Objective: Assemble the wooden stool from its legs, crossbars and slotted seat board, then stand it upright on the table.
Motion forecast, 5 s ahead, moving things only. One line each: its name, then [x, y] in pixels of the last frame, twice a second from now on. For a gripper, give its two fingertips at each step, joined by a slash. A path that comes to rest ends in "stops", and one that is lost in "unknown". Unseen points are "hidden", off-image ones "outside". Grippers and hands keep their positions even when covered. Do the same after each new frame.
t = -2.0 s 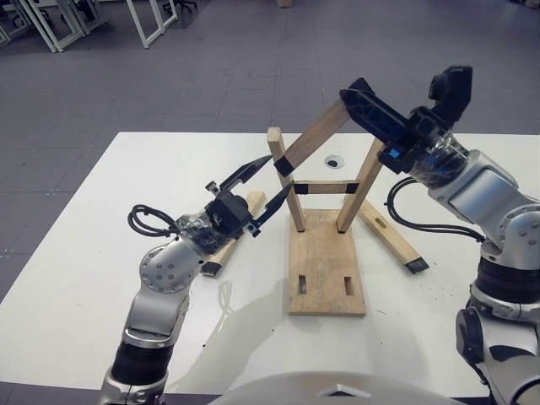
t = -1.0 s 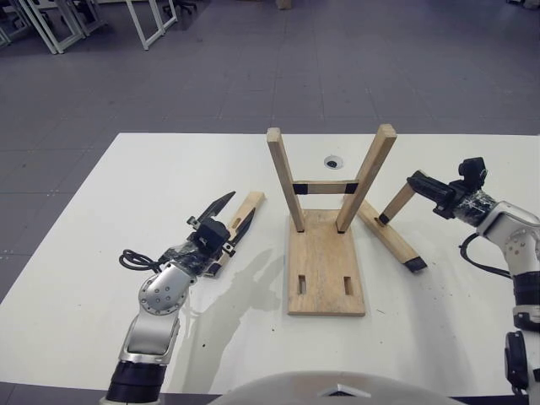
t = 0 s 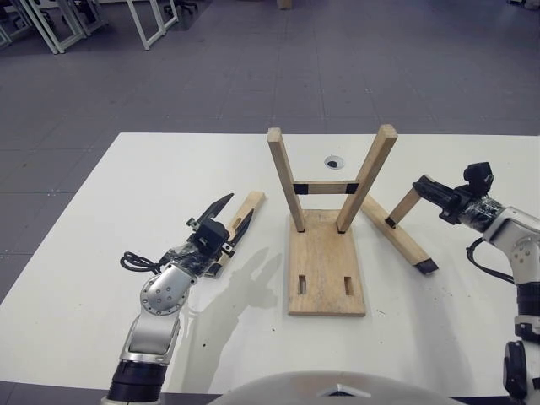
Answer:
short wooden crossbar with black ends: [408, 203] [418, 202] [429, 200] [432, 199] [435, 198] [435, 198] [433, 198] [465, 142] [447, 98] [394, 62] [357, 50]
slotted wooden leg: [397, 230] [410, 229] [423, 229] [423, 229] [424, 229] [424, 229] [423, 229] [438, 177] [403, 135] [333, 99] [283, 87]
left gripper: [234, 193]/[253, 209] [229, 191]/[255, 210] [225, 188]/[257, 211] [219, 190]/[252, 210] [213, 191]/[247, 210] [210, 193]/[244, 210] [212, 194]/[246, 211] [171, 165]/[207, 167] [211, 142]/[242, 137] [303, 124]/[327, 116] [346, 120]/[365, 115]
right gripper: [413, 185]/[424, 177] [420, 181]/[432, 175] [428, 176]/[440, 172] [443, 152]/[460, 150] [458, 128]/[480, 127] [454, 151]/[480, 150] [423, 246]/[451, 239] [435, 202]/[461, 201] [419, 181]/[443, 178] [386, 174]/[406, 165] [364, 183]/[380, 169]

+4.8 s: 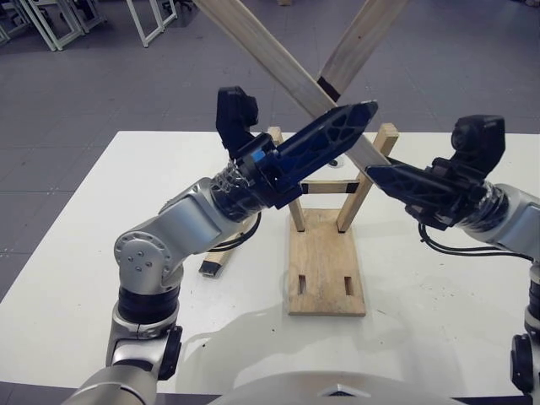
short wooden crossbar with black ends: [363, 40] [349, 65] [334, 89] [327, 155] [327, 235] [324, 229] [327, 227] [331, 255] [345, 265] [343, 246] [343, 246]
slotted wooden leg: [291, 78] [270, 101] [249, 125] [250, 178] [269, 241] [262, 238] [261, 235] [274, 253] [289, 262] [291, 235] [291, 235]
wooden stool seat with two legs and crossbar: [327, 226] [327, 226] [327, 226] [327, 226] [327, 226] [327, 226] [327, 226] [327, 226] [326, 225] [337, 217] [337, 217]
left gripper: [359, 112]/[377, 103] [326, 132]/[346, 133] [294, 152]/[315, 163] [277, 197]/[298, 215] [278, 247]/[297, 268] [275, 243]/[295, 267] [275, 242]/[296, 266] [281, 258]/[298, 282] [294, 264]/[308, 288] [293, 229]/[304, 262] [226, 186]/[250, 227]
right gripper: [365, 170]/[384, 157] [362, 204]/[375, 186] [358, 238]/[366, 216] [350, 270]/[354, 243] [343, 283]/[346, 253] [345, 278]/[348, 247] [345, 278]/[348, 247] [345, 279]/[348, 248] [347, 276]/[354, 246] stops

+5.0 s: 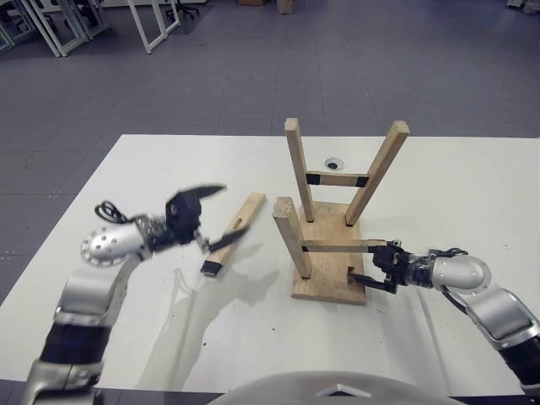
short wooden crossbar with black ends: [343, 246] [345, 254] [334, 253] [321, 249] [321, 247] [321, 246] [336, 229] [357, 214] [374, 210] [404, 210] [408, 208]
slotted wooden leg: [291, 235] [293, 253] [282, 257] [270, 255] [270, 254] [271, 253] [293, 240] [320, 230] [338, 229] [366, 227] [370, 224]
slotted wooden leg: [233, 233] [233, 233] [233, 233] [233, 233] [233, 233] [233, 233] [233, 233] [233, 233] [235, 233] [211, 178] [192, 55]
wooden stool seat with two legs and crossbar: [337, 217] [323, 220] [308, 219] [296, 216] [296, 216] [296, 216] [300, 207] [307, 199] [316, 199] [342, 196] [348, 194]
left gripper: [226, 186]/[250, 227] [275, 186]/[280, 241] [283, 124]/[299, 179] [294, 98]/[323, 159] [295, 120]/[324, 169] [297, 142]/[325, 179] [236, 190]/[269, 215] [196, 232]/[233, 249] [210, 250]/[240, 260] [192, 200]/[215, 204] [173, 71]/[203, 70]
right gripper: [348, 274]/[356, 246] [345, 272]/[352, 244] [333, 266]/[342, 239] [321, 259]/[330, 233] [321, 259]/[330, 233] [321, 258]/[330, 233] [329, 242]/[344, 223] [341, 230]/[363, 215] [353, 230]/[377, 215] [379, 230]/[403, 219] [444, 205]/[479, 196]

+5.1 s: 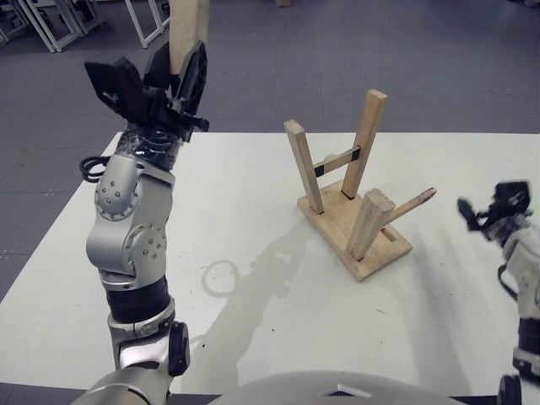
short wooden crossbar with black ends: [408, 208] [408, 208] [408, 208] [408, 208] [409, 208] [408, 208] [375, 223] [316, 230] [320, 231] [321, 227] [329, 211]
slotted wooden leg: [370, 224] [371, 224] [371, 224] [371, 224] [371, 224] [370, 224] [330, 230] [267, 213] [272, 214] [275, 207] [289, 190]
slotted wooden leg: [188, 27] [296, 49] [396, 81] [412, 93] [440, 74] [484, 136] [438, 207] [407, 212] [387, 219] [374, 226] [376, 217]
wooden stool seat with two legs and crossbar: [348, 194] [348, 194] [348, 194] [348, 194] [348, 194] [348, 194] [342, 199] [327, 205] [330, 206] [336, 203] [345, 192]
left gripper: [170, 41]/[202, 40] [258, 82]/[282, 86] [316, 134]/[336, 149] [323, 149]/[341, 166] [263, 140]/[277, 156] [248, 181]/[271, 190] [226, 165]/[251, 168] [215, 170]/[240, 171] [208, 162]/[234, 164] [157, 49]/[197, 49] [260, 81]/[291, 102]
right gripper: [459, 199]/[496, 190] [406, 141]/[401, 134] [373, 119]/[340, 114] [363, 127]/[343, 120] [391, 95]/[385, 97] [460, 142]/[470, 140] [402, 232]/[415, 220] [362, 245]/[366, 229] [350, 250]/[359, 233] [340, 252]/[354, 235] [344, 241]/[361, 226]

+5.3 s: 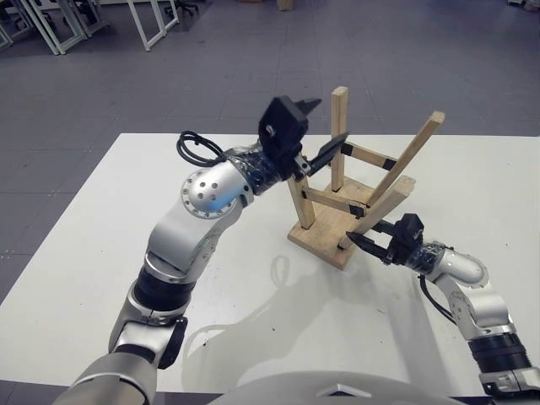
short wooden crossbar with black ends: [334, 201] [334, 202] [328, 205] [324, 199] [319, 191] [307, 178] [294, 165] [291, 158] stops
slotted wooden leg: [297, 180] [297, 181] [292, 181] [288, 174] [290, 164] [293, 152] [295, 141] stops
slotted wooden leg: [378, 212] [378, 212] [370, 212] [362, 205] [350, 200] [317, 190] [284, 180] [278, 178] [283, 180] stops
wooden stool seat with two legs and crossbar: [350, 186] [350, 186] [347, 182] [345, 175] [350, 173] [349, 181] [348, 189] [352, 182] [354, 175] stops
left gripper: [321, 100]/[348, 133] [343, 165]/[359, 195] [335, 172]/[348, 203] [289, 118]/[319, 150] [227, 40]/[275, 73] outside outside [262, 84]/[290, 94] [241, 90]/[258, 101] [248, 132]/[256, 148] [268, 157]/[277, 174]
right gripper: [346, 234]/[364, 220] [346, 234]/[364, 220] [341, 232]/[360, 218] [337, 230]/[356, 213] [335, 222]/[356, 200] [332, 150]/[360, 126] [328, 78]/[364, 51] [368, 47]/[408, 28] [418, 92]/[436, 75] [414, 162]/[419, 143] [397, 184]/[408, 168]

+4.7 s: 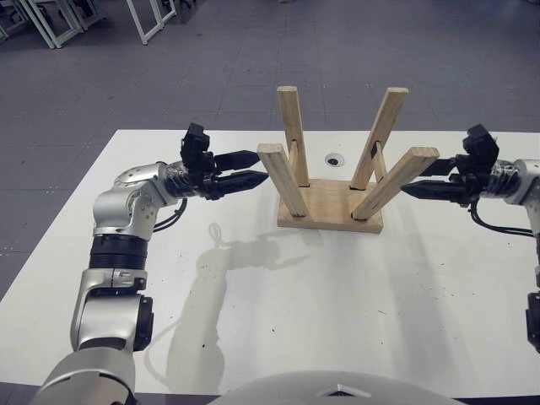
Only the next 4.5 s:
short wooden crossbar with black ends: [293, 157] [296, 158] [277, 203] [271, 228] [271, 233] [271, 234] [271, 234] [269, 230] [267, 214] [258, 165]
slotted wooden leg: [293, 136] [296, 139] [279, 205] [272, 243] [272, 250] [272, 251] [272, 251] [270, 246] [270, 235] [259, 190]
slotted wooden leg: [283, 180] [287, 180] [269, 211] [263, 210] [263, 208] [263, 208] [263, 208] [262, 205] [260, 169] [256, 133]
wooden stool seat with two legs and crossbar: [354, 176] [357, 179] [354, 242] [339, 253] [335, 253] [335, 253] [335, 253] [332, 249] [326, 222] [310, 145]
left gripper: [261, 157]/[269, 175] [273, 156]/[282, 173] [251, 165]/[261, 173] [246, 175]/[250, 185] [237, 220]/[243, 236] [233, 257]/[240, 285] [249, 259]/[256, 294] [250, 272]/[256, 289] [235, 220]/[242, 234] [230, 134]/[234, 125]
right gripper: [401, 188]/[408, 170] [395, 180]/[408, 167] [407, 188]/[417, 183] [386, 196]/[386, 207] [394, 241]/[393, 237] [398, 282]/[399, 261] [381, 296]/[385, 267] [374, 288]/[385, 267] [393, 244]/[403, 230] [381, 122]/[384, 132]

